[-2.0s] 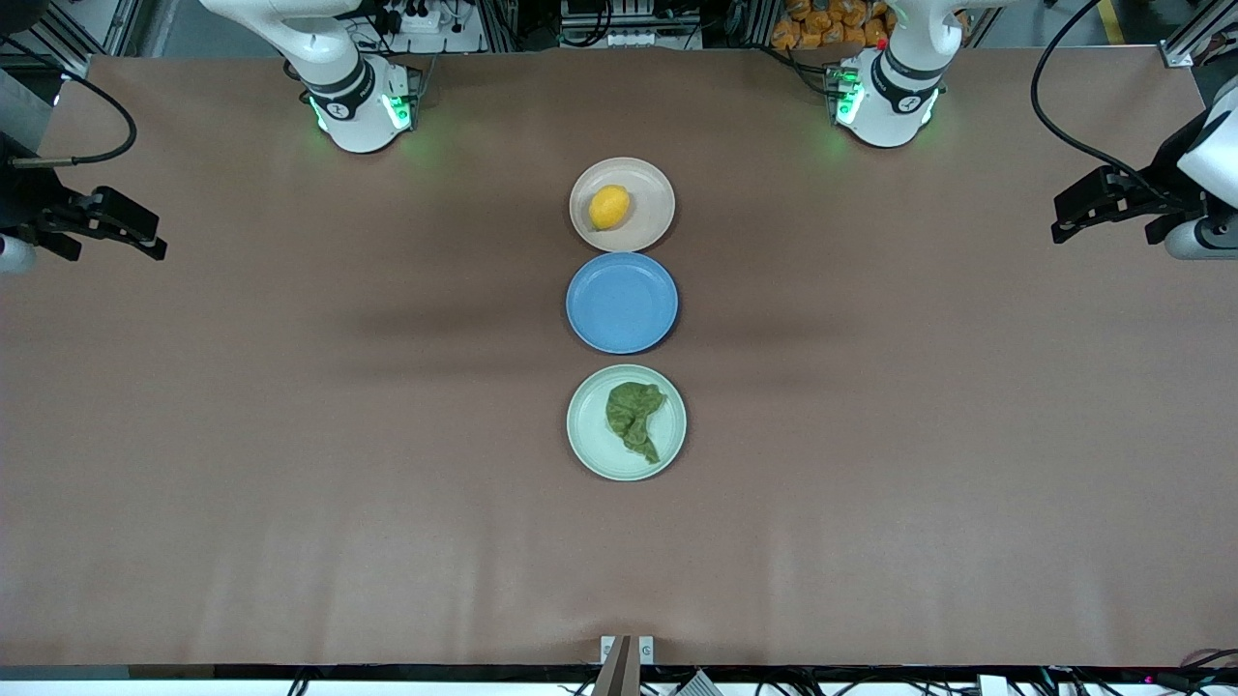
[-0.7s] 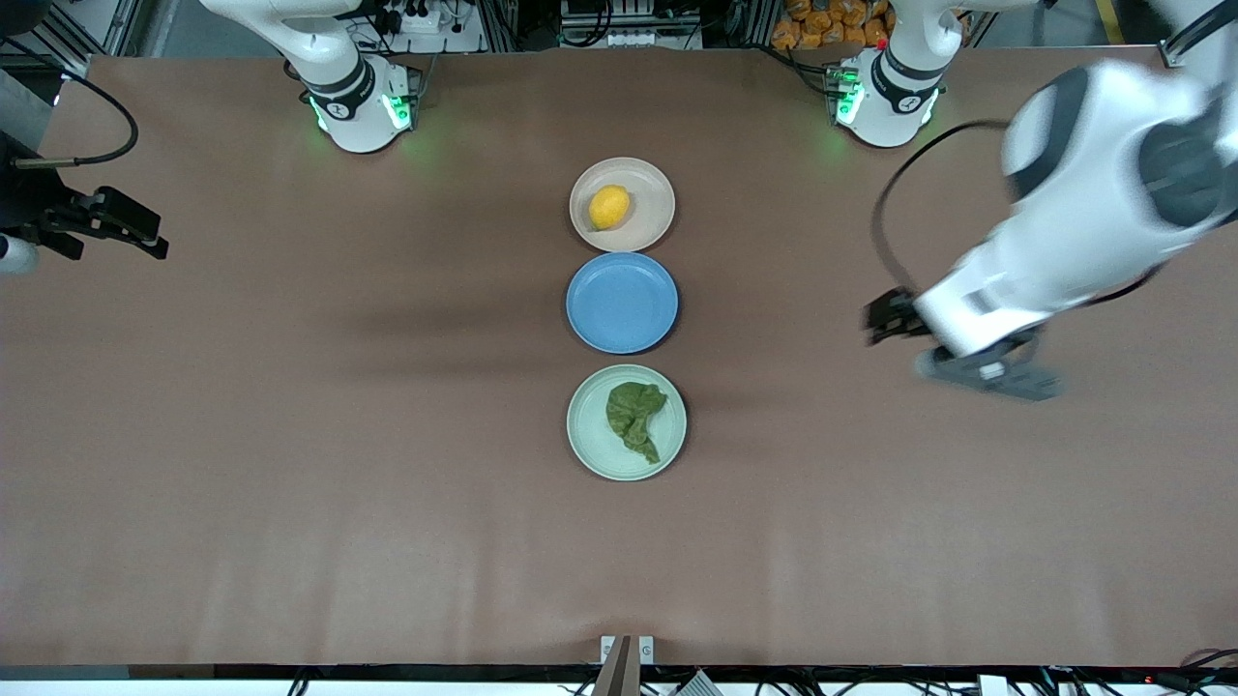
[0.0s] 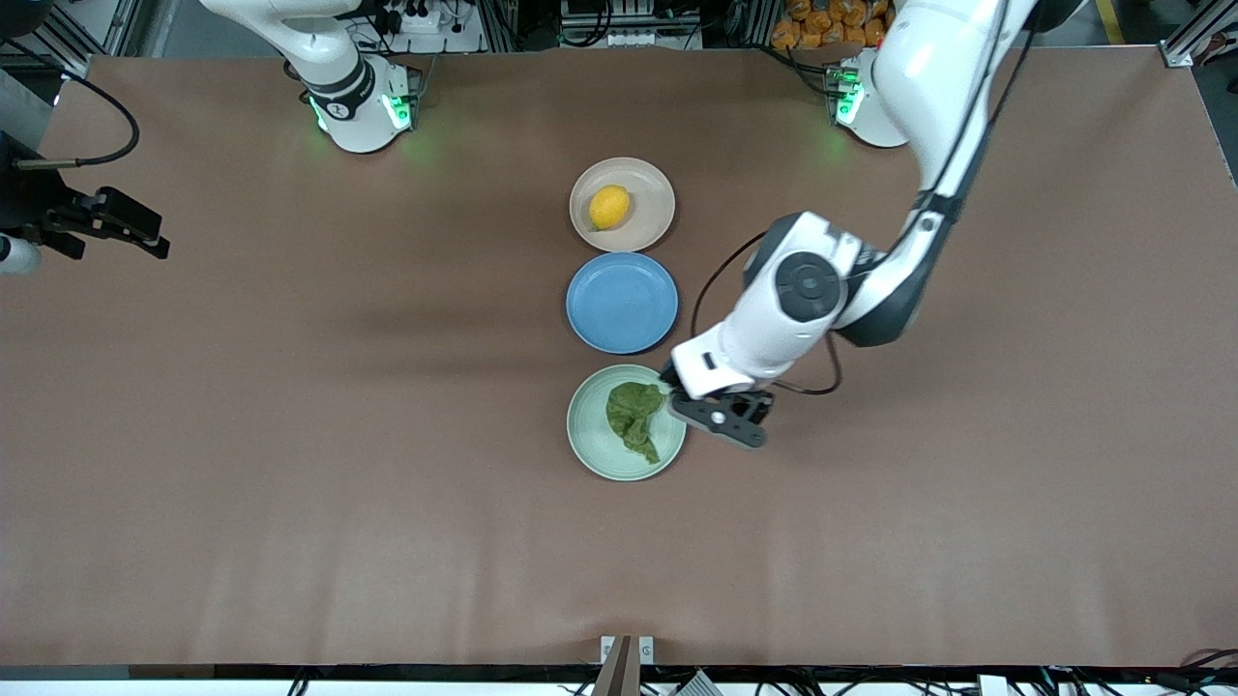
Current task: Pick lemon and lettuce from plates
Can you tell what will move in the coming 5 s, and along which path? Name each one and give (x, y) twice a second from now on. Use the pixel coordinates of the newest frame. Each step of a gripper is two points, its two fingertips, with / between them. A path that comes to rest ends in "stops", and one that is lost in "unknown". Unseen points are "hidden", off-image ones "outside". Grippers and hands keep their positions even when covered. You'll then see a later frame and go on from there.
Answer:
green lettuce leaf: (634, 418) (634, 418) (634, 419) (642, 428) (675, 442) (826, 450) (919, 424) (914, 431) (915, 435) (905, 441) (870, 447)
robot's left gripper: (674, 394)/(728, 419) (616, 397)/(662, 421) (617, 402)/(653, 419) (634, 418)/(643, 423) (679, 430)/(680, 431) (832, 425)/(833, 426) (921, 413)/(922, 413) (914, 423)/(915, 423) (911, 426)/(917, 426) (903, 435)/(949, 438) (933, 420)/(996, 425)
robot's right gripper: (87, 252)/(165, 252) (93, 250)/(170, 249) (163, 245)/(239, 237) (197, 254)/(270, 244) (297, 261)/(361, 244) (406, 247)/(468, 238) (489, 223)/(546, 229) (539, 215)/(590, 227) (568, 206)/(614, 222) (580, 183)/(622, 202) (588, 191)/(629, 210)

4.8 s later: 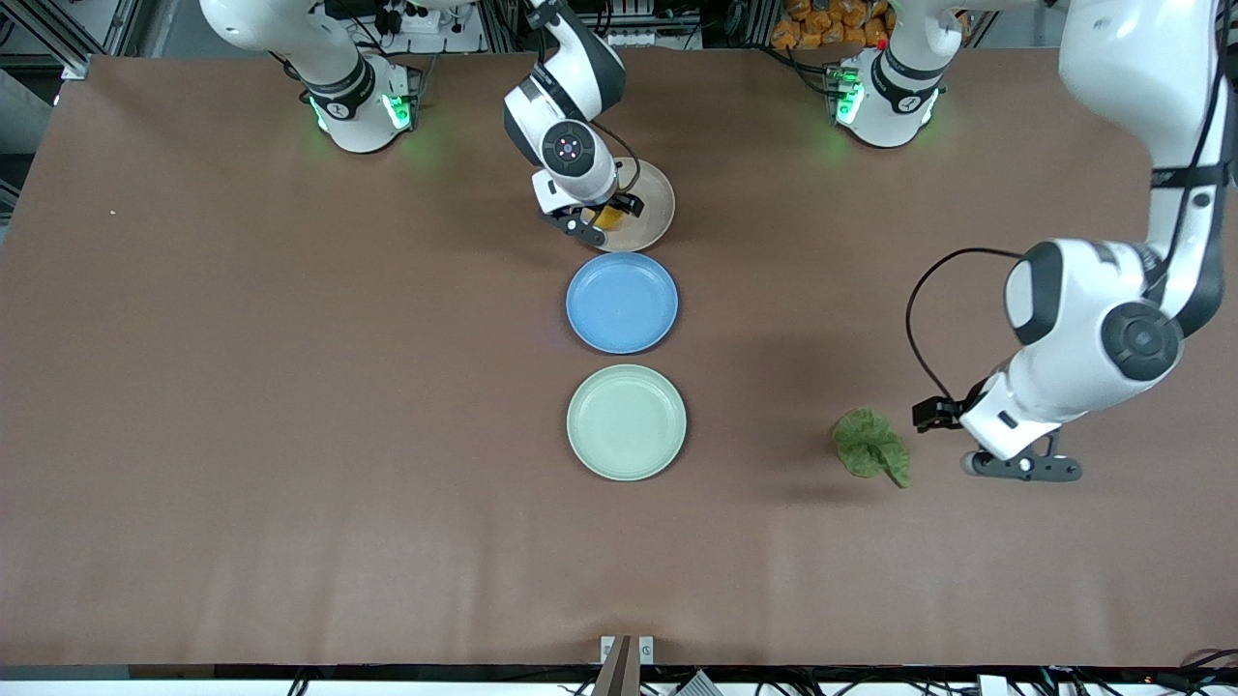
yellow lemon: (609, 207) (609, 207) (609, 211) (570, 233) (530, 257) (478, 295) (418, 329) (345, 365) (275, 391) (293, 401) (292, 398)
robot's left gripper: (922, 429)/(983, 433) (953, 399)/(1020, 403) (1018, 325)/(1097, 329) (1058, 270)/(1144, 273) (1062, 248)/(1151, 251) (1062, 248)/(1150, 251) (1057, 249)/(1144, 252) stops
robot's right gripper: (586, 188)/(628, 207) (592, 195)/(626, 212) (600, 197)/(629, 213) (559, 210)/(592, 226) (516, 245)/(553, 256) (464, 283)/(502, 291) (414, 318)/(452, 319) (326, 362)/(364, 357) (256, 389)/(294, 380) (255, 396)/(304, 385) (252, 397)/(304, 384)

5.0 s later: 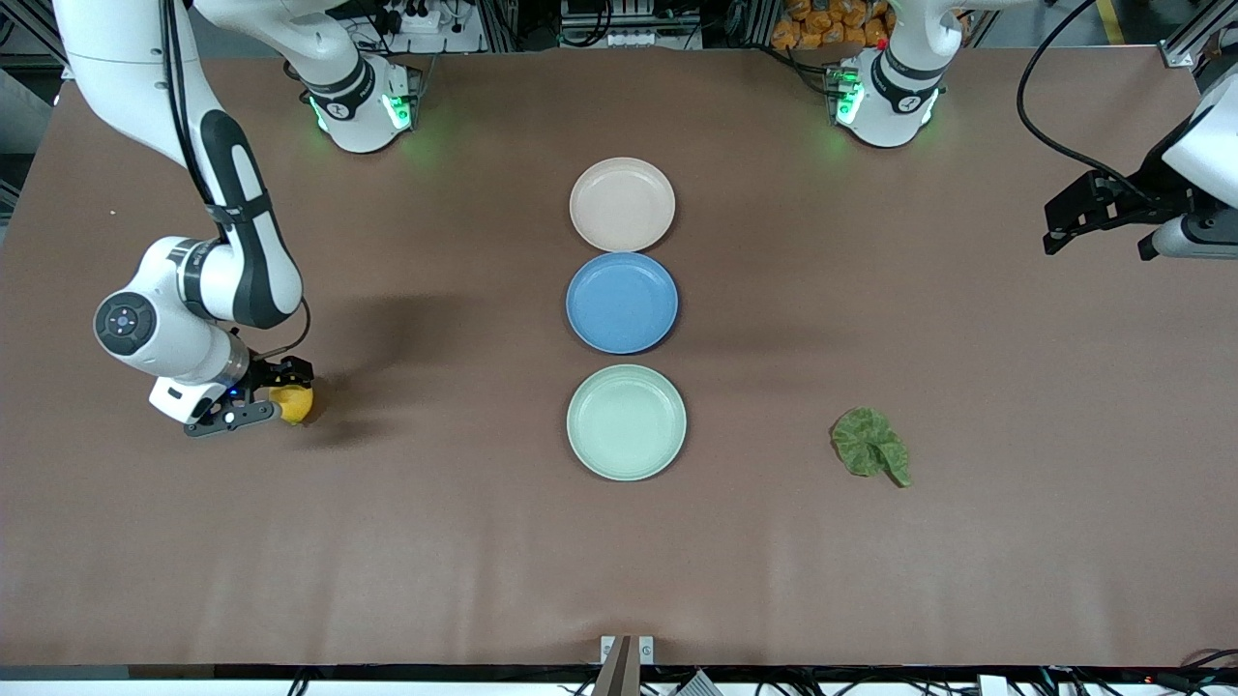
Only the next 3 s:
robot's left gripper: (1050, 249)/(1137, 253) (1047, 241)/(1134, 245) (1056, 237)/(1142, 240) (1065, 236)/(1152, 238) stops
robot's right gripper: (252, 397)/(304, 384) (260, 400)/(309, 387) (233, 397)/(287, 383) (142, 357)/(205, 342) (80, 325)/(156, 309) (66, 282)/(142, 278) (62, 277)/(138, 277)

